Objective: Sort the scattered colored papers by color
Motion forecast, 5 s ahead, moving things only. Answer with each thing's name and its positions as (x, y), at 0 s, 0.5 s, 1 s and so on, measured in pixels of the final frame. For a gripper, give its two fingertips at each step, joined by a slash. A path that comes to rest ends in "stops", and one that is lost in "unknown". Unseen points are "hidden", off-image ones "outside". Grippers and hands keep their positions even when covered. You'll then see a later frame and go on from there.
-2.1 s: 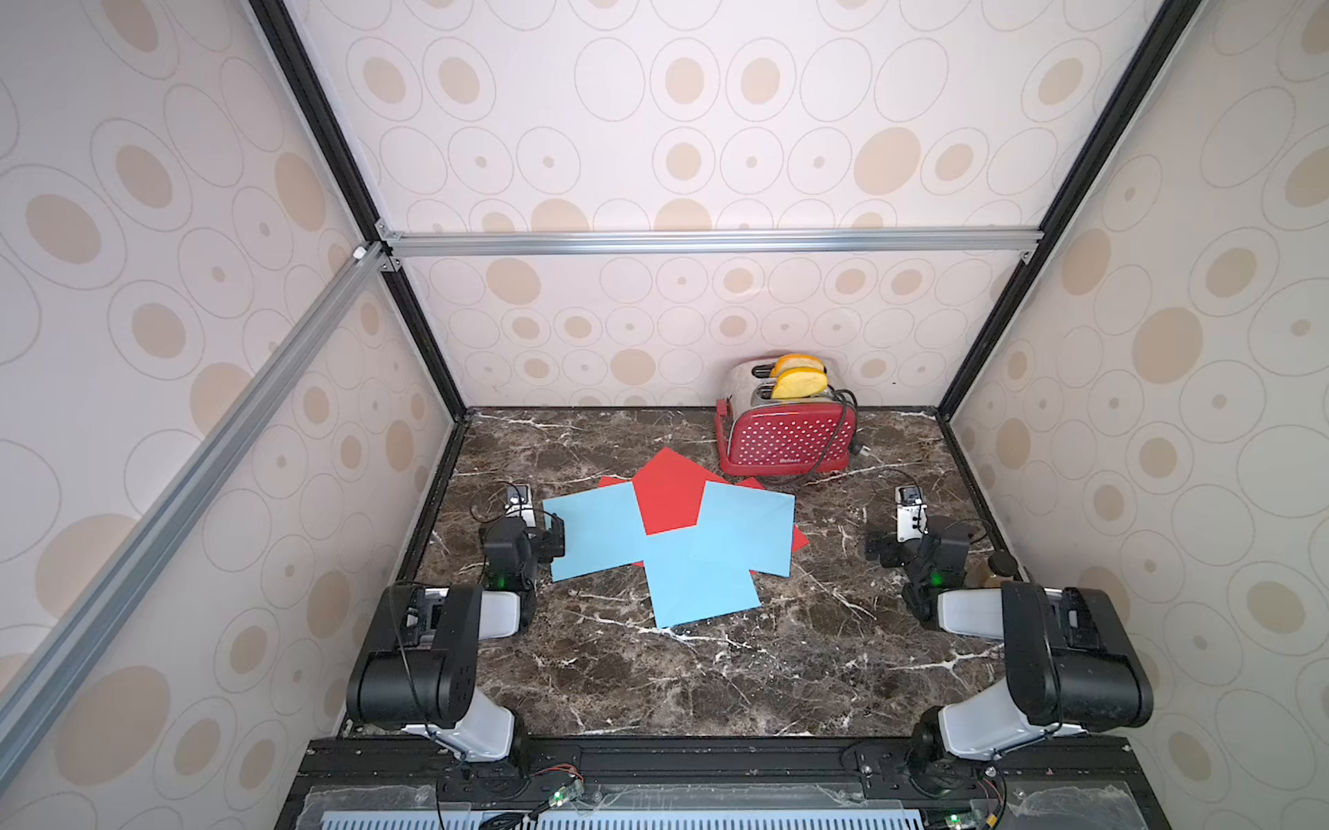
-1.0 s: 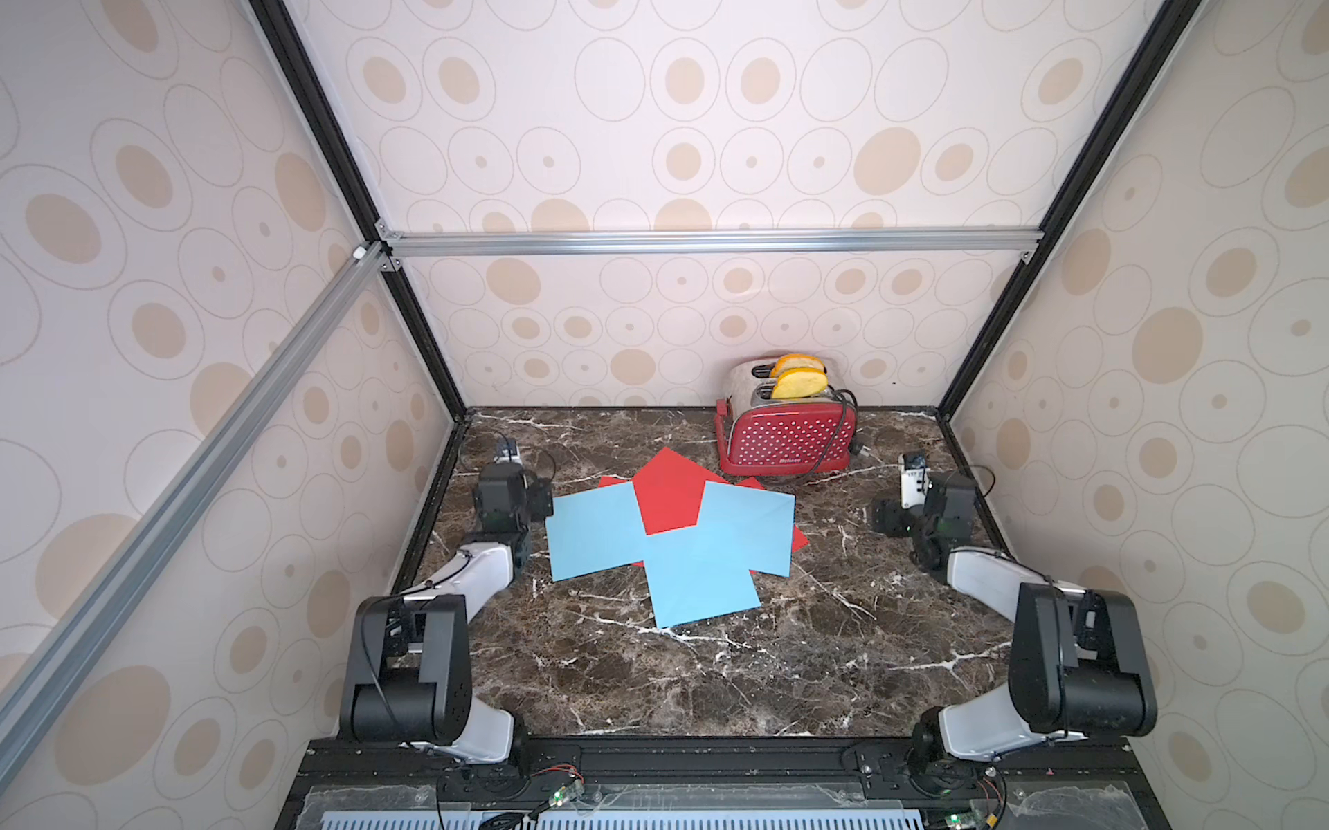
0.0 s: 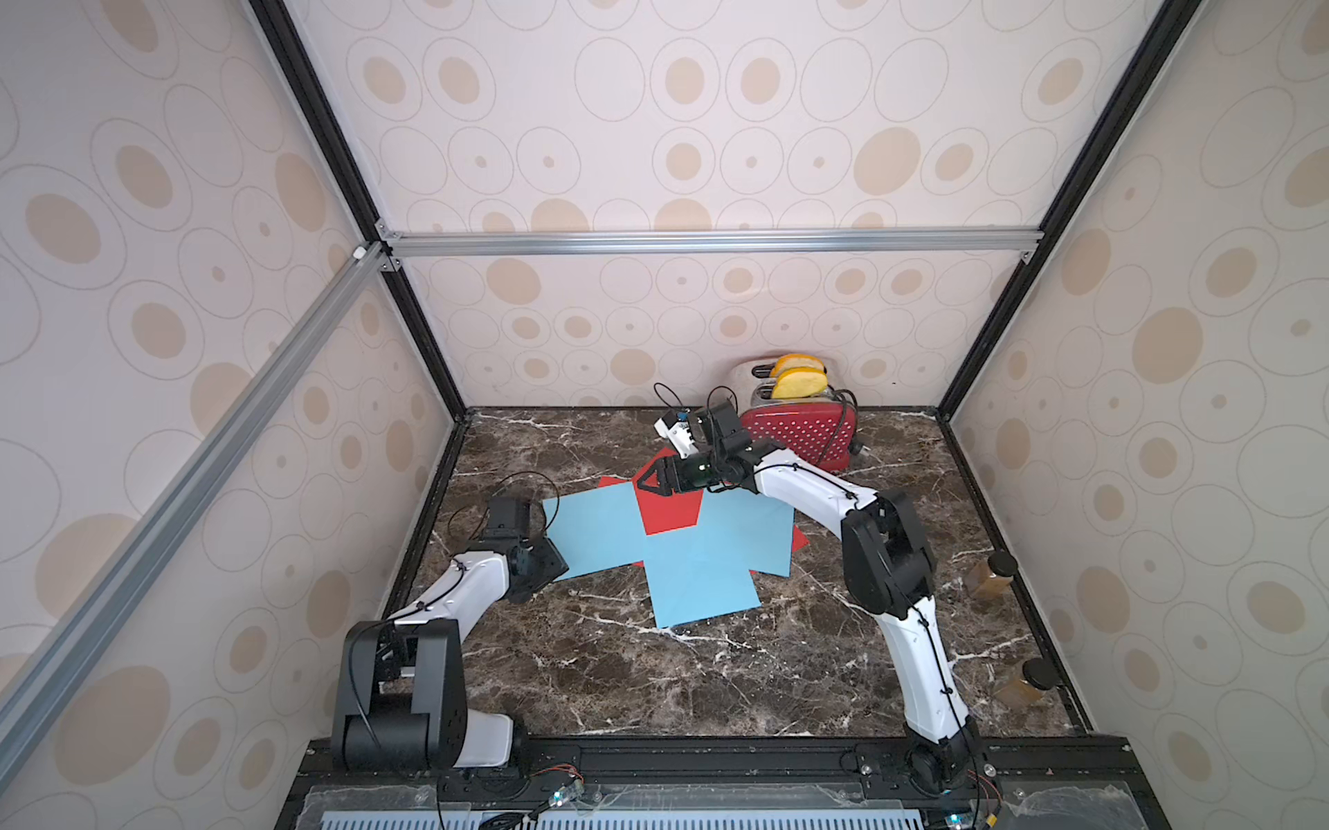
left gripper: (565, 564)/(540, 589) (565, 575)/(536, 600) (565, 579)/(536, 604) (571, 570)/(542, 594) (577, 561)/(548, 584) (584, 552)/(554, 575) (602, 537)/(578, 564) (614, 530)/(590, 559) (598, 542)/(573, 566) (590, 562)/(563, 587) (598, 550)/(569, 573)

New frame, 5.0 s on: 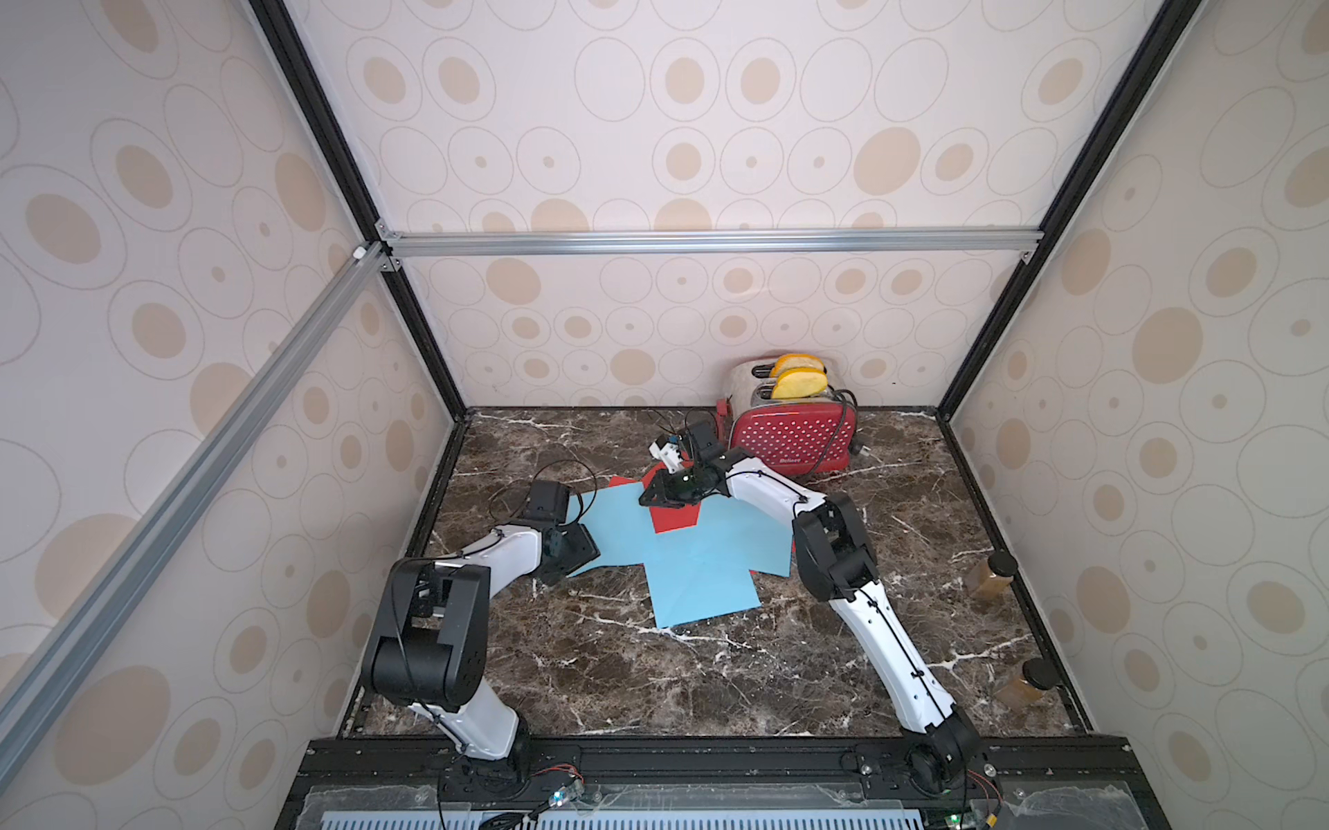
light blue paper sheet: (604, 527) (608, 519) (615, 508) (621, 506) (621, 510) (617, 516) (617, 515) (616, 526) (609, 570) (603, 610) (594, 631)
left gripper: (598, 550)/(569, 573) (623, 533)/(600, 558) (627, 513)/(604, 544) (617, 488)/(600, 521) (618, 495)/(598, 524) (615, 508)/(594, 536) (605, 515)/(589, 537) (601, 532)/(592, 544) (592, 575)/(585, 585) (584, 612)/(577, 621) (574, 625)/(567, 635)
right gripper: (638, 500)/(648, 506) (640, 500)/(650, 506) (640, 500)/(650, 506) (642, 500)/(652, 506) (642, 500)/(652, 506) (642, 500)/(652, 506) (642, 500)/(652, 506) (647, 500)/(658, 507) (677, 503)/(691, 513) (694, 510)/(710, 522) (664, 538)/(680, 550)

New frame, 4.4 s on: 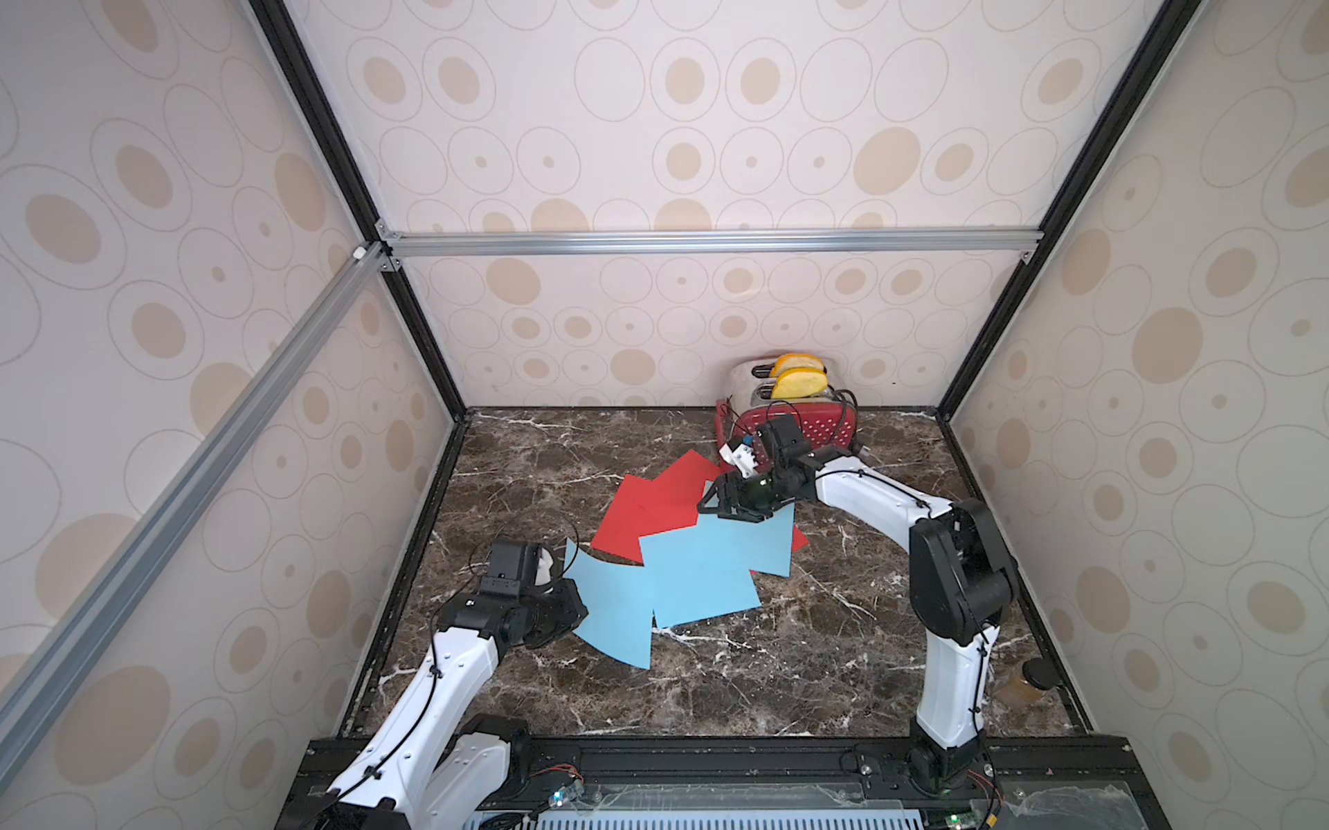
light blue paper sheet: (604, 606) (596, 627) (587, 647) (582, 648) (580, 647) (579, 647) (576, 649) stops
left gripper: (586, 610)/(579, 618) (576, 622)/(569, 633) (567, 635)/(559, 647) (565, 634)/(557, 646) (565, 633)/(557, 645) (565, 633)/(557, 645) (564, 620)/(549, 635) (562, 604)/(541, 623) (561, 587)/(532, 610) (588, 552)/(563, 575) (652, 556)/(650, 579)
right gripper: (700, 504)/(716, 517) (670, 533)/(686, 544) (639, 561)/(656, 571) (630, 566)/(643, 577) (619, 606)/(628, 612) (610, 621)/(618, 625) (608, 617)/(619, 621) (608, 609)/(622, 615) (608, 602)/(625, 608) (675, 496)/(694, 504) (735, 508)/(756, 519)

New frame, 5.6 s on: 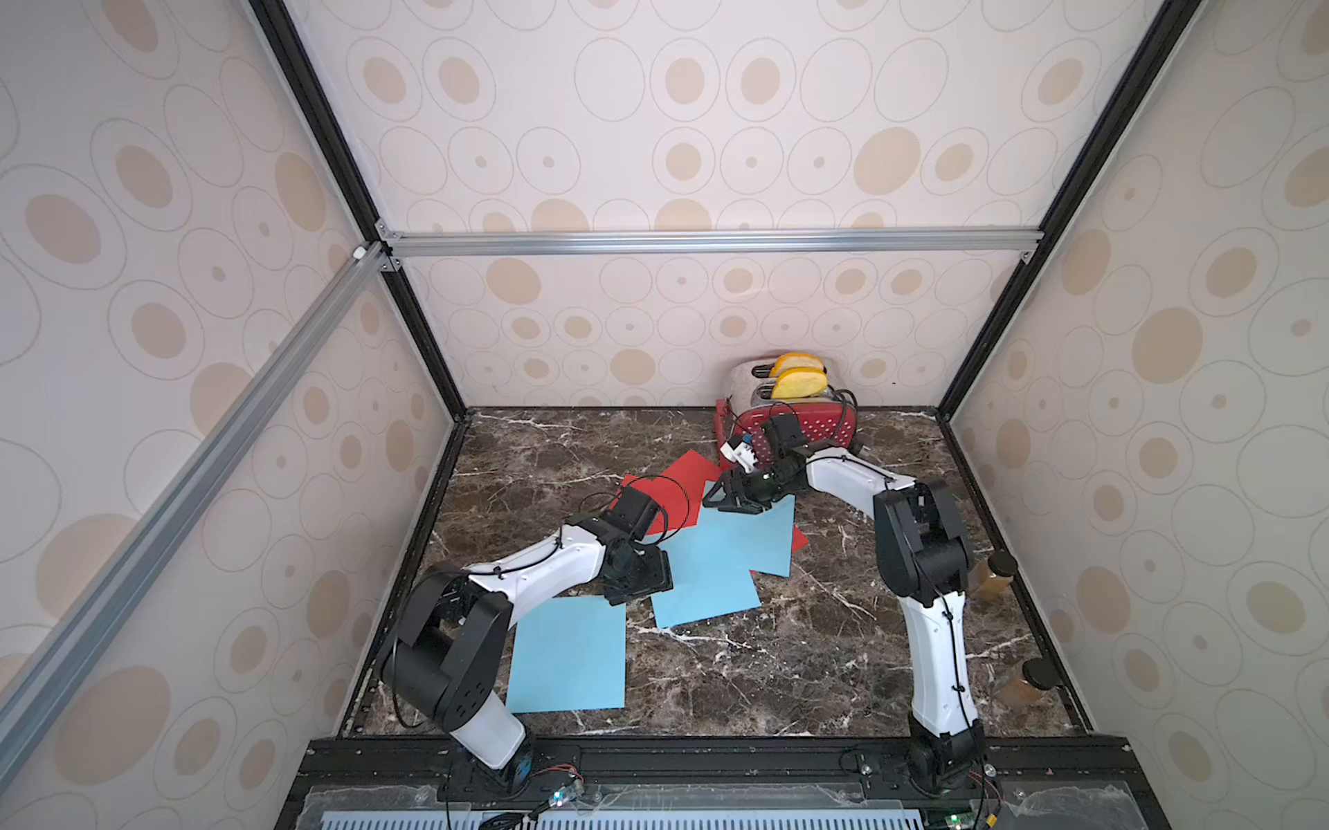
light blue paper sheet: (698, 573) (698, 573) (698, 573) (699, 571) (703, 565) (695, 567) (683, 561) (671, 555) (645, 578) (616, 609) (587, 639)
left gripper: (667, 564)/(669, 589) (668, 572)/(672, 597) (676, 577)/(679, 602) (688, 581)/(689, 607) (698, 577)/(692, 601) (687, 568)/(681, 586) (673, 564)/(669, 580) (659, 561)/(657, 574) (639, 579)/(635, 590) (618, 603)/(612, 613) (596, 626)/(588, 635)
right gripper: (702, 502)/(721, 510) (702, 520)/(721, 527) (707, 527)/(725, 533) (708, 527)/(725, 533) (708, 527)/(725, 533) (709, 525)/(726, 531) (714, 513)/(732, 519) (720, 500)/(738, 507) (705, 517)/(724, 524) (686, 540)/(706, 549) (666, 564)/(687, 574)

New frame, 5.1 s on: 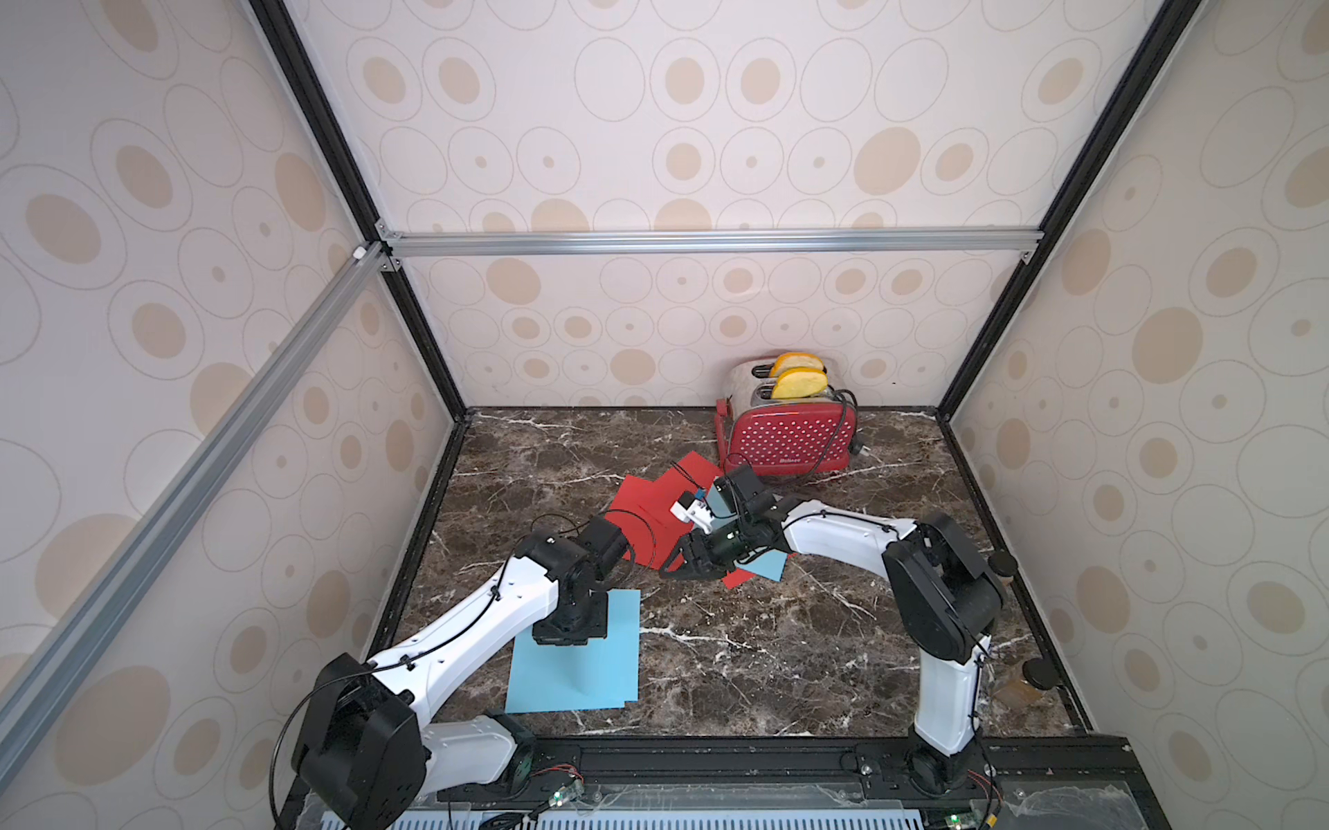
left gripper: (592, 631)/(584, 639) (585, 634)/(577, 642) (584, 636)/(575, 644) (584, 637)/(575, 645) (584, 637)/(574, 645) (585, 630)/(570, 639) (587, 615)/(564, 625) (589, 601)/(558, 611) (626, 559)/(606, 576) (684, 527)/(677, 547) (704, 524)/(698, 544)
right gripper: (662, 569)/(683, 579) (635, 582)/(655, 591) (614, 598)/(631, 603) (610, 604)/(627, 608) (607, 605)/(624, 609) (606, 606)/(623, 610) (606, 606)/(623, 610) (606, 606)/(623, 610) (671, 536)/(689, 542) (751, 507)/(768, 513) (773, 509)/(789, 515)

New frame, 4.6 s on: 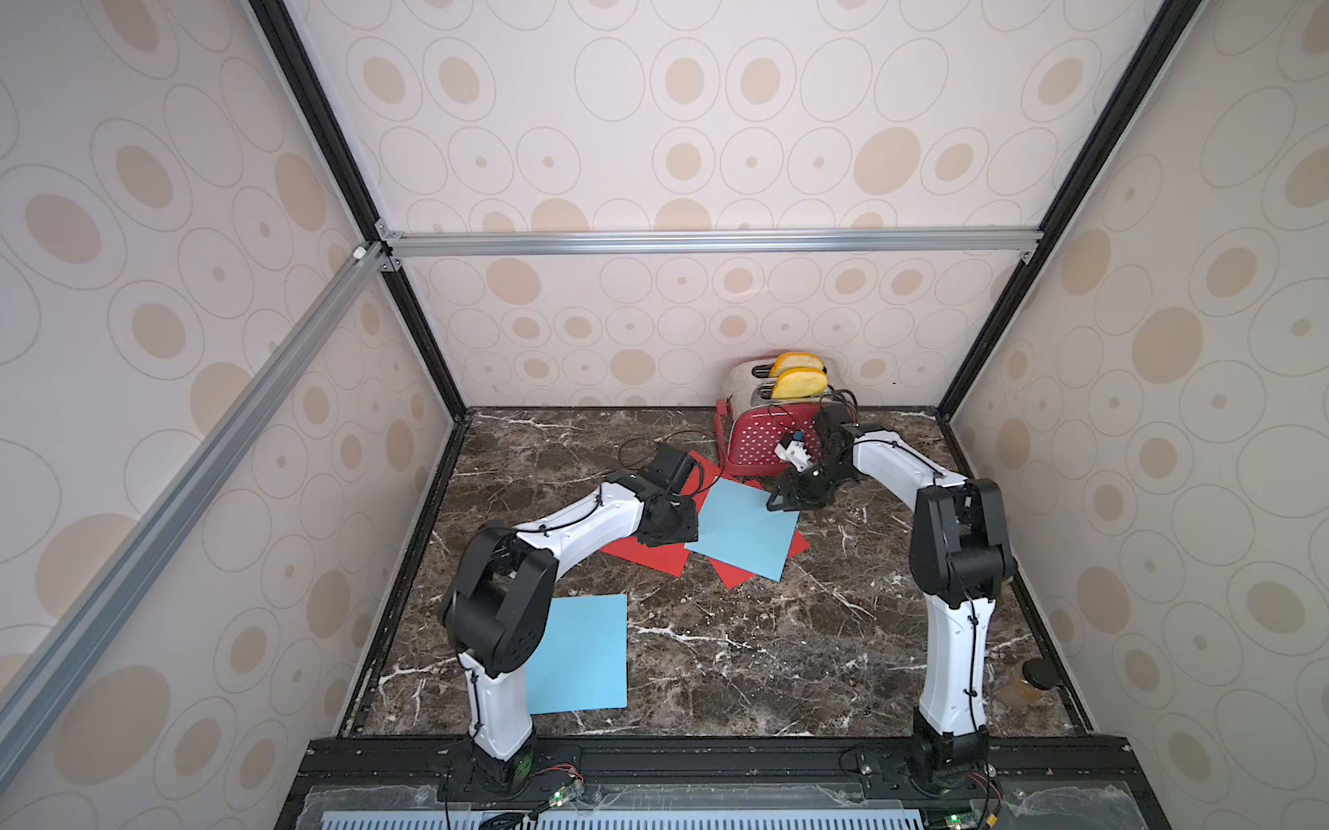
red paper sheet: (648, 523) (648, 523) (650, 525) (657, 532) (658, 533) (660, 535) (660, 537) (660, 537) (660, 537) (667, 540) (671, 541)
left gripper: (696, 521)/(691, 542) (706, 525)/(700, 544) (717, 522)/(710, 543) (726, 521)/(727, 542) (719, 510)/(723, 531) (722, 500)/(728, 521) (716, 500)/(722, 521) (707, 505)/(713, 525) (698, 513)/(704, 533) stops

